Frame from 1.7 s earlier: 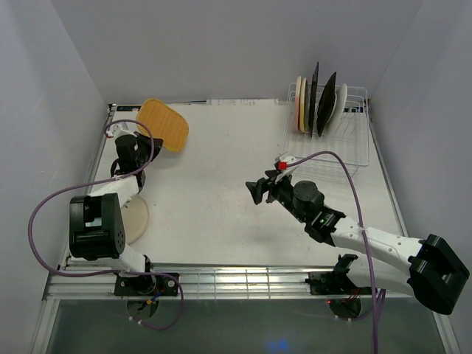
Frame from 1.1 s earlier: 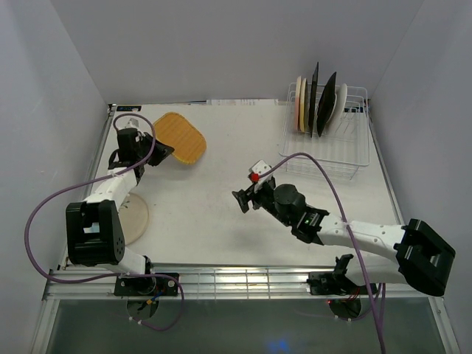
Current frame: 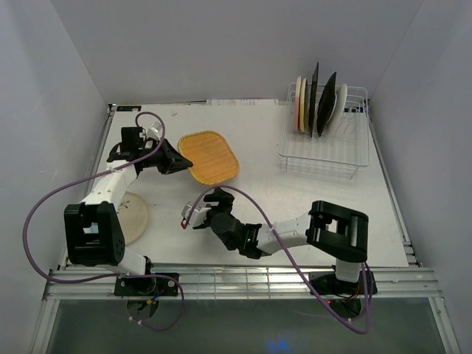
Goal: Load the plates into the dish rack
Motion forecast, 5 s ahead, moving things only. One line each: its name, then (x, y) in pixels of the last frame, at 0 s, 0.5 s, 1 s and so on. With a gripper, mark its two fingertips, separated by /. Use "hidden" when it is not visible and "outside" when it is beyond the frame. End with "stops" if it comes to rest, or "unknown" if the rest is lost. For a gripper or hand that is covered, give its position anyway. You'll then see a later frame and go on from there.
orange woven square plate: (208, 158) (218, 166) (224, 170) (222, 169) (222, 168) (226, 165) (235, 153) (260, 136) (301, 117) (343, 111) (358, 115)
robot's left gripper: (191, 164)/(192, 164) (201, 176)/(201, 175) (204, 175)/(204, 175) (201, 177)/(209, 169) (199, 173)/(211, 164) (195, 164)/(207, 156) (182, 150)/(198, 146) (179, 145)/(195, 146) (178, 149)/(195, 150) stops
robot's right gripper: (207, 203)/(216, 187) (208, 197)/(212, 186) (211, 190)/(212, 188) (211, 189)/(212, 188) (214, 189)/(214, 188) (220, 183)/(221, 182) (233, 176)/(234, 174) (263, 156)/(265, 155) (300, 128)/(303, 128) (342, 109)/(345, 109) (357, 111)/(360, 112)

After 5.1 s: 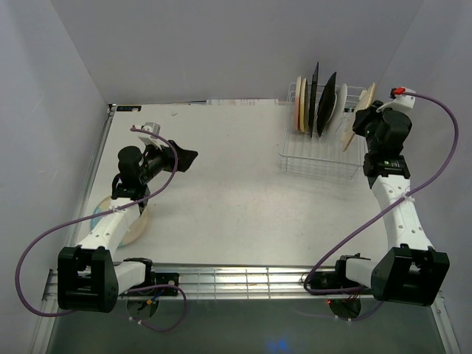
orange woven square plate: (359, 117) (357, 115) (359, 112) (353, 118) (354, 115) (354, 115) (353, 113) (351, 105) (345, 110) (347, 111) (349, 113)
robot's right gripper: (359, 111)/(361, 112) (361, 112)/(363, 113) (366, 114)/(367, 114) (362, 117)/(364, 117) (362, 117)/(364, 117) (363, 114)/(365, 114) (362, 112)/(363, 113) (357, 102)/(359, 102) (343, 104)/(350, 105) (338, 104)/(353, 106) (339, 105)/(356, 108)

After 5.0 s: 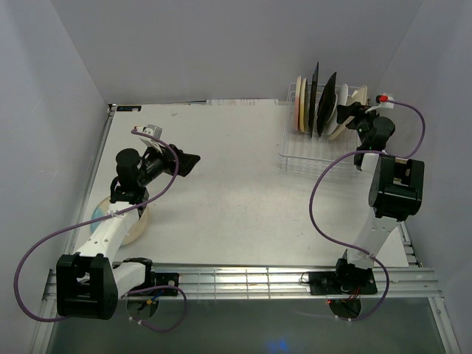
robot's left gripper: (183, 151)/(199, 156) (183, 151)/(199, 156) (183, 151)/(199, 156) (178, 151)/(196, 156) (175, 149)/(193, 152) (167, 148)/(186, 149) (156, 148)/(177, 149) (129, 165)/(153, 172) (136, 197)/(156, 208) (145, 215)/(159, 223) (143, 213)/(156, 220)
robot's right gripper: (339, 105)/(356, 108) (345, 106)/(363, 111) (348, 109)/(366, 116) (358, 117)/(374, 130) (343, 122)/(362, 135) (285, 140)/(307, 143) (241, 174)/(262, 168) (238, 173)/(260, 166) (239, 171)/(261, 164) stops

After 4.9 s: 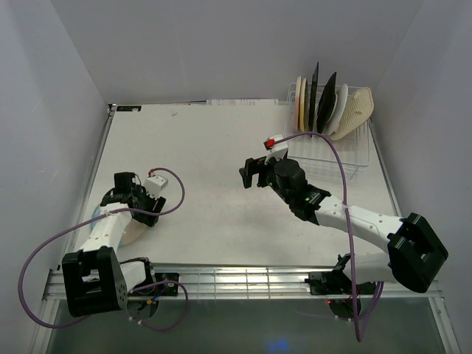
blue and cream round plate: (120, 220) (120, 220) (120, 216) (128, 210) (153, 201) (182, 188) (192, 185) stops
robot's left gripper: (142, 212)/(157, 220) (146, 215)/(153, 219) (146, 214)/(149, 215) (150, 213)/(152, 215) (177, 207)/(179, 208) (211, 194)/(212, 195) (221, 193)/(223, 194) (206, 184)/(217, 195) (166, 167)/(183, 172) (160, 176)/(175, 179) (166, 177)/(170, 178)
robot's right gripper: (240, 169)/(263, 162) (240, 169)/(263, 162) (240, 169)/(263, 162) (241, 168)/(264, 161) (247, 163)/(271, 157) (268, 151)/(295, 148) (273, 165)/(299, 161) (266, 171)/(291, 164) (253, 182)/(277, 171) (238, 191)/(260, 175) (236, 192)/(258, 175)

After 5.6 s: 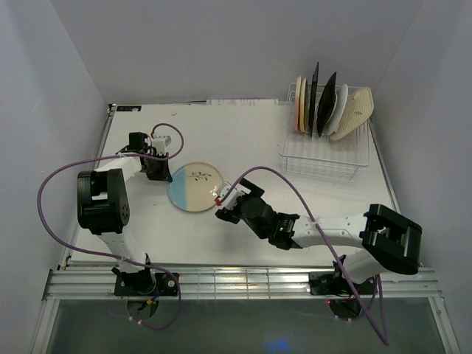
blue and cream round plate: (195, 187) (200, 192) (201, 194) (202, 195) (203, 198) (204, 196) (206, 193) (213, 189) (225, 178) (241, 167) (264, 137)
robot's left gripper: (172, 180)/(172, 180) (175, 184)/(175, 184) (176, 185)/(176, 185) (177, 185)/(177, 185) (178, 185)/(178, 185) (179, 185)/(179, 185) (179, 185)/(179, 185) (162, 174)/(175, 173) (161, 170)/(172, 169) stops
robot's right gripper: (226, 202)/(242, 182) (209, 214)/(216, 192) (191, 226)/(194, 203) (190, 225)/(192, 204) (189, 217)/(192, 197) (193, 211)/(195, 200) (197, 206)/(198, 203) (203, 204)/(203, 201) (216, 184)/(217, 182) (230, 170)/(232, 168) (258, 133)/(261, 132)

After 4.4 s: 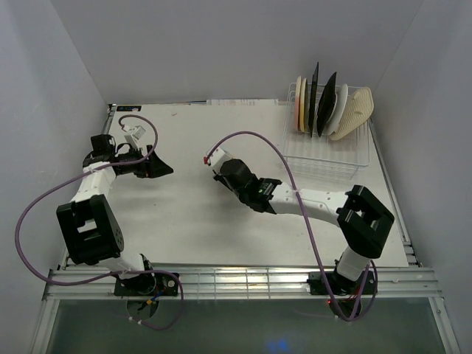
blue and cream round plate: (237, 171) (260, 142) (293, 123) (334, 120) (370, 119) (384, 128) (392, 131) (388, 123) (379, 117) (370, 115) (362, 115)
robot's right gripper: (228, 171)/(231, 168) (254, 139)/(258, 137) (295, 116)/(299, 116) (337, 105)/(342, 105) (367, 106)/(372, 107) (383, 119)/(387, 120) (391, 123)/(395, 125) (388, 118)/(392, 119) (379, 112)/(383, 113) (374, 109)/(378, 110) (363, 111)/(366, 112)

